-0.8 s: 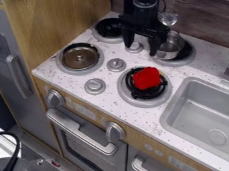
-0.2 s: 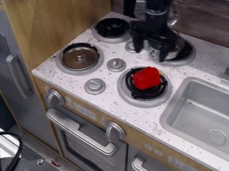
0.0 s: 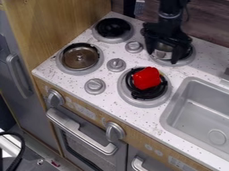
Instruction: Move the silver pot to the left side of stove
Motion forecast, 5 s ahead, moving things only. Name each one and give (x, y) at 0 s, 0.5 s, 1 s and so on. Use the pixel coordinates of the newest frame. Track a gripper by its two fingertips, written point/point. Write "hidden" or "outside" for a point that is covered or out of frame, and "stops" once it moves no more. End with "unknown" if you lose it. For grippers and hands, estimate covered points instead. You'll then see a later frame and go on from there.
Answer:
silver pot: (166, 45) (166, 45) (166, 45) (166, 45) (166, 45) (165, 46) (160, 50) (144, 44) (132, 33) (121, 24) (114, 27)
black robot gripper: (150, 54)/(174, 64) (161, 54)/(183, 64) (169, 52)/(191, 61) (171, 49)/(192, 59) (170, 50)/(190, 60) (172, 53)/(184, 61) (172, 60)/(176, 62) (157, 53)/(160, 55) (144, 42)/(147, 43) (132, 33)/(135, 34) (124, 34)/(131, 37)

